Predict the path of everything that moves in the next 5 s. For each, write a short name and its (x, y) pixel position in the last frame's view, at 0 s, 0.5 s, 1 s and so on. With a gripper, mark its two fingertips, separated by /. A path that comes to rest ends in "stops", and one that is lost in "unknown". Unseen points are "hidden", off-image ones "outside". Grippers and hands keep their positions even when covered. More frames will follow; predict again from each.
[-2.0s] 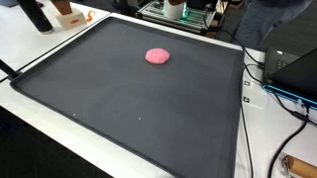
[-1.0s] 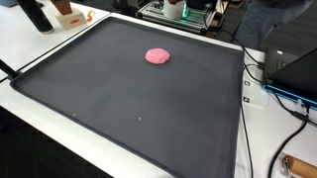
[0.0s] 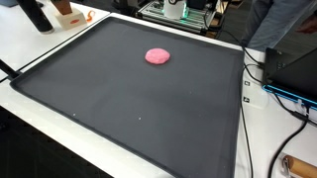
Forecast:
thin wooden stick: hidden hidden hidden hidden hidden hidden (153, 24) (149, 30) (143, 38) (139, 43) (142, 40)
gripper: outside outside outside outside outside (151, 3)/(153, 3) (150, 15)/(152, 13) (145, 27)/(146, 26) (140, 35)/(141, 34) (135, 40)/(137, 39) (135, 40)/(137, 39)

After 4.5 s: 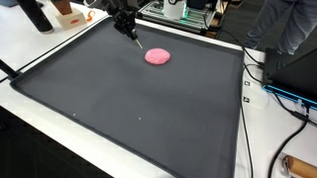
thin wooden stick: (139, 43) (142, 40) (145, 36) (149, 34) (154, 33) (158, 32) (159, 32) (168, 32) (177, 36) (179, 41) (180, 46)
gripper: (135, 40)/(136, 39) (136, 39)/(138, 39) (139, 33)/(142, 33) (147, 28)/(149, 28) (154, 26)/(157, 26) (154, 26)/(157, 27) (156, 26)/(159, 26) (166, 26)/(169, 27) (179, 31)/(181, 32) (182, 41)/(184, 43) (183, 46)/(185, 47)

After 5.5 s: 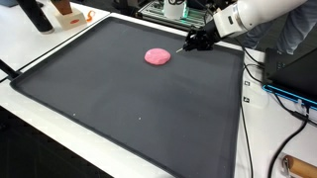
thin wooden stick: (180, 50) (178, 51) (176, 52) (174, 54) (170, 53) (163, 39) (163, 22) (166, 12) (167, 10) (167, 10) (165, 23)
gripper: (183, 48)/(185, 49) (181, 50)/(183, 51) (179, 50)/(181, 52) (176, 54)/(178, 55) (171, 51)/(173, 52) (161, 34)/(164, 35) (161, 16)/(165, 17) (166, 4)/(169, 5) (166, 5)/(170, 5) (166, 5)/(170, 5) (162, 17)/(166, 18)

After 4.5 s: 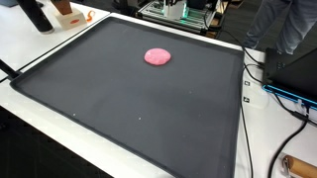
thin wooden stick: (167, 10) (165, 24) (164, 38) (162, 46) (160, 50) (161, 52) (161, 54) (161, 54) (161, 54) (161, 53) (161, 50)
gripper: (166, 5)/(170, 5) (162, 19)/(165, 19) (161, 35)/(164, 35) (160, 43)/(162, 43) (158, 47)/(161, 47) (159, 50)/(162, 49) (160, 52)/(162, 51) (160, 52)/(162, 51) (160, 52)/(162, 51) (160, 51)/(163, 51) (159, 48)/(162, 48)

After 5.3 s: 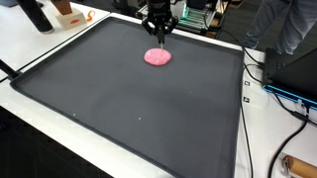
thin wooden stick: (161, 47) (162, 33) (163, 20) (160, 8) (154, 5) (147, 10) (143, 19) (141, 27) (139, 34) (139, 37) (139, 39)
gripper: (160, 43)/(162, 43) (160, 30)/(163, 30) (160, 13)/(163, 13) (161, 3)/(165, 3) (161, 3)/(165, 3) (146, 4)/(149, 4) (137, 13)/(140, 11) (135, 23)/(137, 22) (133, 31)/(135, 29) (134, 35)/(135, 33) (135, 37)/(136, 36)

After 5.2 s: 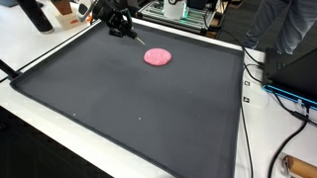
thin wooden stick: (140, 40) (139, 41) (139, 43) (140, 40) (142, 34) (144, 28) (147, 31) (150, 37) (155, 38) stops
gripper: (135, 38)/(136, 37) (134, 41)/(136, 39) (134, 42)/(136, 40) (133, 40)/(134, 38) (133, 34)/(135, 32) (138, 25)/(141, 23) (142, 26)/(145, 24) (147, 33)/(150, 32) (153, 33)/(156, 33) (154, 32)/(157, 32) (156, 32)/(159, 32)

